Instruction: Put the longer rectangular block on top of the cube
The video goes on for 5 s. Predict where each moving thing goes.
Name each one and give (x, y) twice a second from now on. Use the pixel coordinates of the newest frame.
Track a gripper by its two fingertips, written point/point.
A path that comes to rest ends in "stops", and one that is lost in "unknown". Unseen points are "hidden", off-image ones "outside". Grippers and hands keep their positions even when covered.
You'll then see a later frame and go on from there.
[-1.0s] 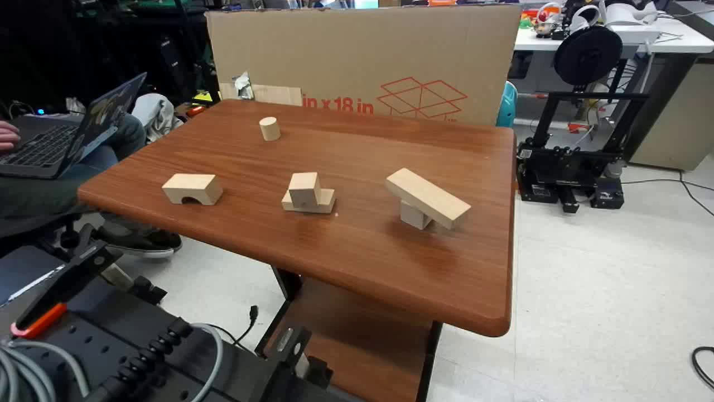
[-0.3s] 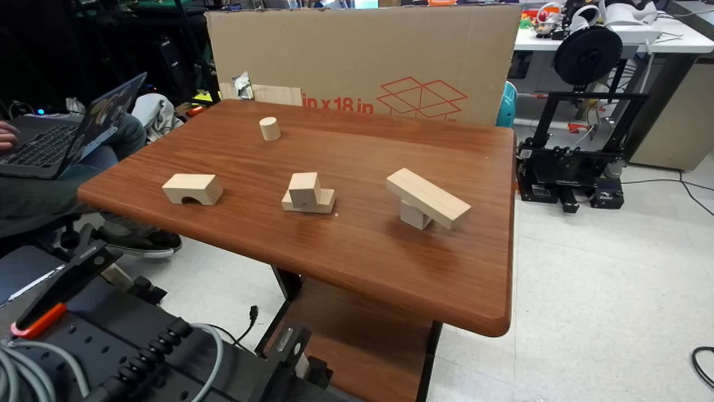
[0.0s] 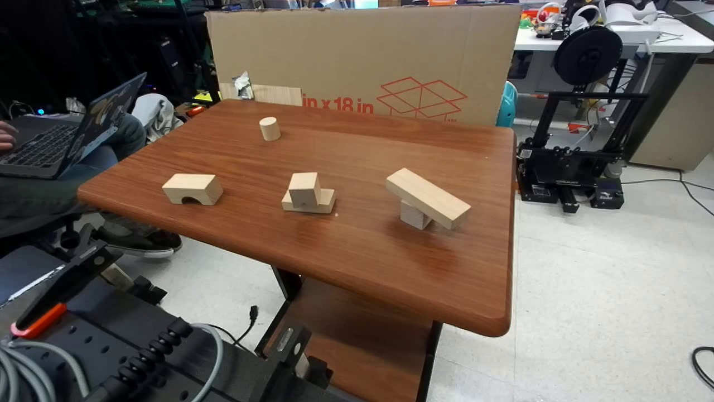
long rectangular wooden block: (428, 198) (428, 198) (428, 198) (428, 198) (428, 198) (428, 198) (430, 197) (432, 191) (430, 186) (424, 149) (395, 122)
gripper: outside outside (518, 53)/(344, 52) (583, 133)/(446, 154) (532, 171)/(433, 196) (511, 173)/(431, 200) (505, 188)/(434, 216) (484, 206)/(449, 221) (481, 209)/(455, 220) (482, 180)/(456, 193) (447, 137)/(424, 151)

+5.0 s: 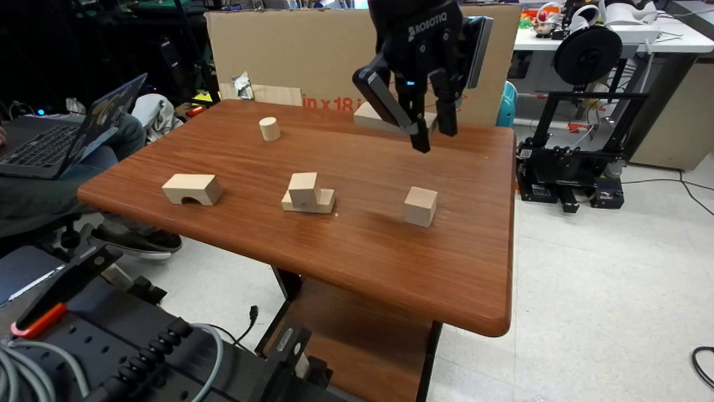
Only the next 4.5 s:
long rectangular wooden block: (395, 122) (359, 134) (336, 142) (318, 145) (308, 153) (300, 165) (294, 178) (297, 177) stops
gripper: (447, 137)/(424, 151) (407, 142)/(387, 157) (380, 148)/(361, 163) (369, 155)/(349, 171) (360, 161)/(338, 177) (357, 172)/(335, 189) (346, 188)/(325, 204) (352, 182)/(331, 197) (359, 179)/(327, 203) (372, 122)/(306, 156)

